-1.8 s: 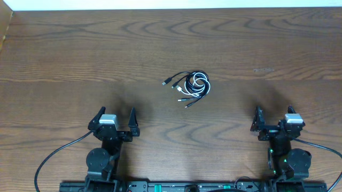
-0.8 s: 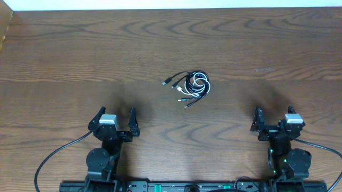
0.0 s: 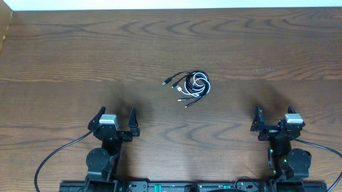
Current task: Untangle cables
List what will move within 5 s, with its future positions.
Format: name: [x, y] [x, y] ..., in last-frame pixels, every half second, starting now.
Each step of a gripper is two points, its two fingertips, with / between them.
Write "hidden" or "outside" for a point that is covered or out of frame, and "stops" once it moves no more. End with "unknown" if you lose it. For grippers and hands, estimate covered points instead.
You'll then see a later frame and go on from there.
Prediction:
robot's left gripper: [105, 108]/[132, 109] [105, 108]/[132, 109] [105, 108]/[132, 109] [105, 108]/[133, 109] [109, 110]/[134, 109] [110, 113]/[136, 111] [108, 118]/[135, 114] [108, 118]/[135, 114] [109, 116]/[136, 112] [110, 116]/[137, 112] [116, 108]/[142, 104]
robot's right gripper: [258, 106]/[288, 107] [258, 106]/[288, 107] [258, 106]/[288, 107] [258, 106]/[288, 107] [258, 106]/[288, 107] [258, 106]/[288, 107] [258, 106]/[288, 107] [254, 107]/[283, 106] [250, 113]/[277, 113] [250, 109]/[277, 111] [249, 105]/[277, 108]

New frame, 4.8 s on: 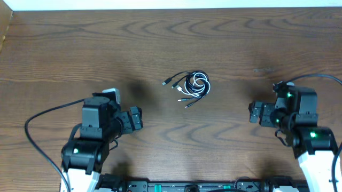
white cable: [198, 85] [198, 85] [198, 85] [198, 85] [198, 85] [198, 86] [203, 93] [209, 100] [216, 108] [220, 113] [219, 113]
thick black cable: [191, 84] [191, 84] [191, 84] [191, 84] [191, 84] [192, 86] [197, 94] [205, 101] [212, 108] [216, 113] [216, 113]
thin black cable: [194, 87] [194, 87] [194, 87] [194, 87] [194, 87] [195, 89] [200, 96] [207, 104] [215, 111] [220, 115] [219, 116]
robot's left gripper: [113, 114]/[140, 110] [133, 83]/[159, 84] [156, 75]/[180, 79] [170, 58]/[194, 63] [181, 73]/[202, 78] [188, 79]/[197, 81] [195, 90]/[196, 90] [207, 100]/[208, 100] [216, 99]/[217, 99] [218, 106]/[219, 106] [218, 106]/[219, 106]
robot's right gripper: [251, 105]/[278, 109] [249, 105]/[276, 108] [248, 105]/[274, 108] [248, 105]/[274, 108] [248, 105]/[274, 108] [248, 105]/[274, 108] [247, 104]/[273, 107] [237, 109]/[259, 112] [230, 113]/[241, 114] [230, 113]/[236, 113] [231, 115]/[235, 115]

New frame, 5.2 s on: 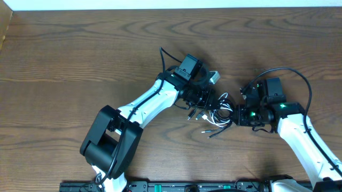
white cable: [219, 114] [211, 120] [204, 122] [200, 121] [202, 121] [210, 126] [215, 129] stops
thick black cable: [216, 114] [207, 119] [200, 121] [195, 120] [197, 121] [205, 125] [211, 128] [211, 129] [211, 129] [212, 129] [214, 128]
thin black cable: [219, 116] [210, 121] [203, 123] [198, 122] [199, 123] [208, 128] [213, 131] [213, 131] [214, 131] [214, 131] [216, 129]
robot's left gripper: [219, 107]/[220, 107] [217, 110]/[217, 110] [194, 113]/[195, 113] [187, 104]/[202, 107] [192, 108]/[204, 114] [202, 113]/[203, 113] [214, 119]/[214, 119] stops
robot's right gripper: [231, 117]/[234, 117] [233, 119]/[233, 119] [245, 123]/[247, 124] [239, 121]/[246, 124] [239, 121]/[246, 124] [228, 118]/[241, 121] [220, 122]/[227, 122] [224, 124]/[230, 123] [225, 127]/[231, 127] [227, 127]/[229, 126] [232, 127]/[232, 127]

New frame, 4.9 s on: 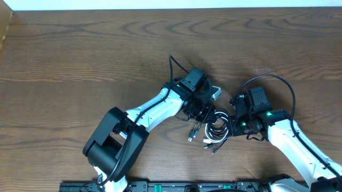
white cable: [216, 129] [215, 126] [210, 125] stops
thick black cable: [213, 129] [214, 128] [213, 129] [213, 130] [213, 130] [212, 130] [213, 131] [217, 134] stops
thin black cable: [215, 131] [215, 128] [213, 127] [212, 127] [212, 127] [211, 126] [211, 126] [211, 126] [210, 126] [210, 126] [212, 127]
robot's left gripper: [215, 120]/[215, 121] [201, 124]/[202, 124] [196, 123]/[197, 123] [196, 123]/[197, 123] [196, 123]/[197, 123] [196, 122]/[197, 123] [196, 122]/[197, 123] [196, 122]/[197, 122] [196, 122]/[196, 122] [197, 122]/[198, 123] [200, 122]/[200, 123]
robot's right gripper: [230, 126]/[230, 126] [246, 133]/[246, 133] [239, 122]/[244, 123] [220, 121]/[229, 120] [222, 124]/[229, 123] [224, 122]/[224, 122] [235, 129]/[235, 129] [248, 126]/[259, 132] [220, 118]/[232, 119] [217, 121]/[224, 120] [226, 126]/[229, 126]

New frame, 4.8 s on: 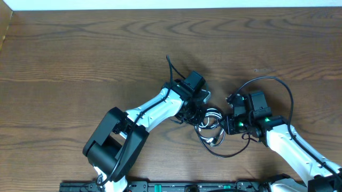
white cable: [210, 126] [212, 126] [213, 126] [209, 130] [208, 131] [208, 131] [207, 131] [207, 132] [212, 118] [205, 113] [204, 122]
thick black cable: [218, 135] [219, 135] [219, 135] [218, 135] [218, 135] [219, 135] [218, 135] [218, 136] [218, 127] [214, 115] [217, 117]
thin black cable: [211, 127] [213, 127] [214, 128] [210, 131] [210, 131] [210, 130] [209, 131] [209, 132] [212, 117] [209, 104] [212, 109]
robot's left gripper: [200, 122]/[200, 123] [200, 123]/[201, 123] [200, 123]/[201, 123] [200, 122]/[201, 123] [200, 123]/[201, 123] [200, 123]/[201, 123] [200, 122]/[201, 123] [200, 122]/[201, 123] [197, 117]/[198, 118] [197, 98]/[198, 98] [208, 107]/[208, 107]
robot's right gripper: [221, 123]/[224, 123] [238, 128]/[238, 128] [223, 127]/[233, 128] [214, 130]/[225, 129] [222, 131]/[233, 131] [214, 125]/[224, 124] [210, 128]/[219, 127] [214, 132]/[214, 132] [227, 123]/[227, 123] [234, 125]/[240, 126] [231, 115]/[242, 116]

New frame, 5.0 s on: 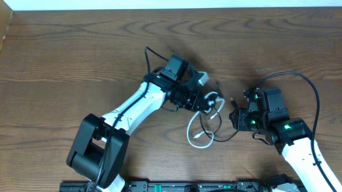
white cable: [204, 122] [211, 133] [204, 135] [197, 127] [191, 121] [191, 121] [191, 121] [191, 121] [191, 121] [192, 120] [194, 118]
thick black cable: [217, 117] [224, 127] [219, 129] [209, 126] [206, 125] [206, 125] [206, 125] [206, 125] [206, 125] [207, 125] [210, 124]
thin black cable: [212, 109] [219, 122] [212, 122] [203, 118] [201, 115] [201, 115] [201, 115] [201, 115] [201, 115] [202, 115] [205, 115]
robot's left gripper: [208, 107]/[208, 107] [220, 120]/[220, 120] [197, 119]/[208, 125] [189, 107]/[199, 114] [191, 102]/[205, 111] [194, 104]/[207, 113] [199, 106]/[212, 116] [198, 108]/[211, 117] [197, 111]/[209, 119] [202, 117]/[213, 126] [208, 126]/[209, 127]
robot's right gripper: [231, 115]/[242, 116] [228, 111]/[240, 112] [222, 111]/[236, 111] [225, 115]/[241, 116] [227, 116]/[244, 116] [228, 116]/[243, 116] [244, 122]/[259, 125] [251, 122]/[268, 128] stops

